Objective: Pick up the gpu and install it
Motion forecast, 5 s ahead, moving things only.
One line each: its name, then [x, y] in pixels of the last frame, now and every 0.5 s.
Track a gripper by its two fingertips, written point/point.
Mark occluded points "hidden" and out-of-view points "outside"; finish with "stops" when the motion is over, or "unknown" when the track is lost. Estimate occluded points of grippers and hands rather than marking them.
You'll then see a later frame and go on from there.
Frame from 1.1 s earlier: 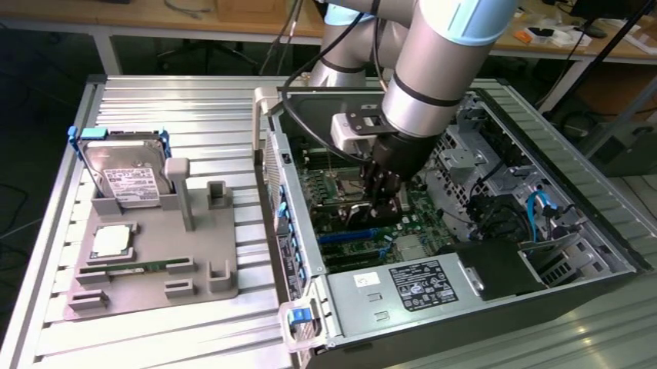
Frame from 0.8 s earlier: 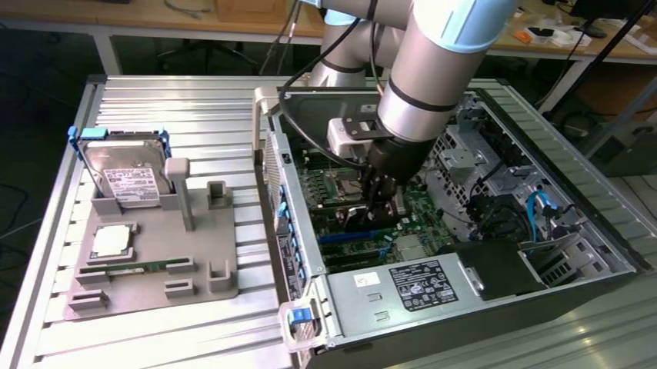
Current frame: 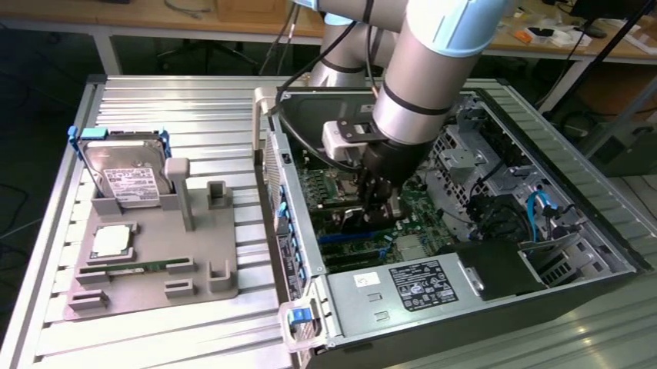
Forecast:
gripper: [359, 213]/[363, 222] [358, 214]/[362, 224] [357, 216]/[360, 225] [356, 218]/[359, 227] [355, 219]/[358, 228] [355, 220]/[358, 229] [355, 220]/[358, 229] [355, 220]/[358, 229] [355, 220]/[358, 229] [353, 216]/[359, 232] [352, 210]/[362, 236]

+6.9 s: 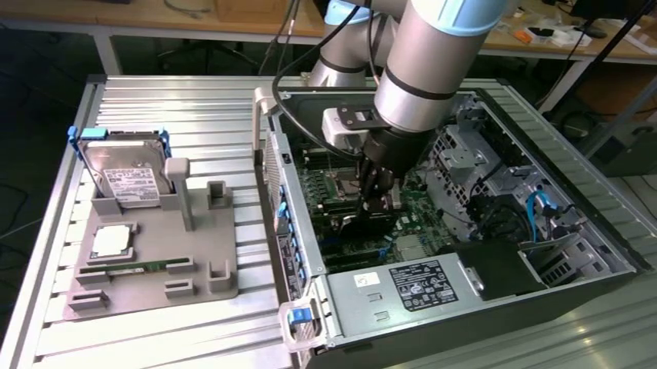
gripper: [361, 207]/[363, 214] [362, 210]/[362, 211] [362, 210]/[362, 211] [362, 211]/[362, 211] [360, 215]/[360, 215] [360, 214]/[360, 214] [357, 205]/[357, 205] [350, 204]/[350, 204] [341, 204]/[341, 205] [333, 205]/[333, 205] [322, 205]/[323, 206]

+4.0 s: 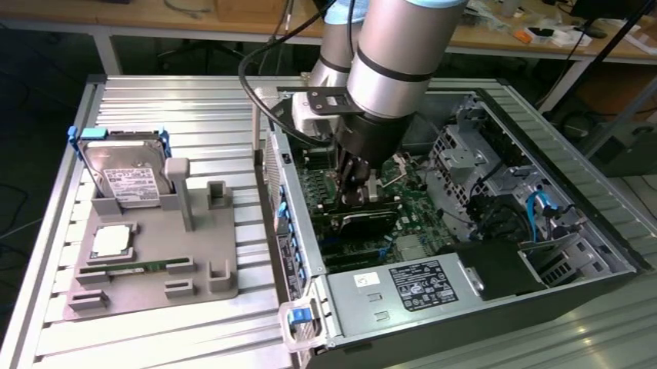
gripper: [341, 204]/[341, 205] [333, 205]/[333, 205] [322, 205]/[323, 206] [315, 205]/[315, 205] [308, 204]/[308, 205] [305, 205]/[305, 205] stops

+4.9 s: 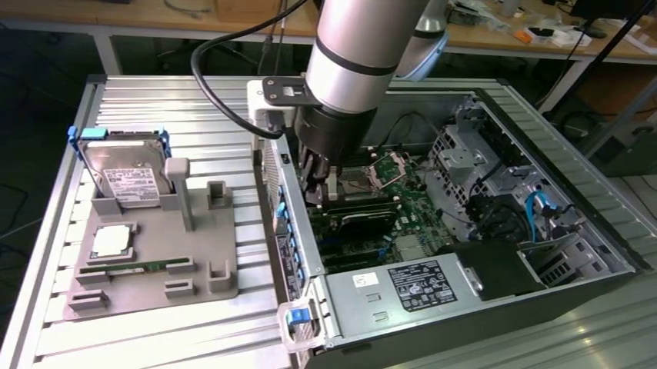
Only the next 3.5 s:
gripper: [303, 202]/[303, 202] [302, 204]/[302, 205] [302, 203]/[302, 203] [303, 202]/[303, 203] [306, 202]/[306, 202] [315, 201]/[315, 201] [324, 200]/[324, 200] [325, 200]/[325, 200]

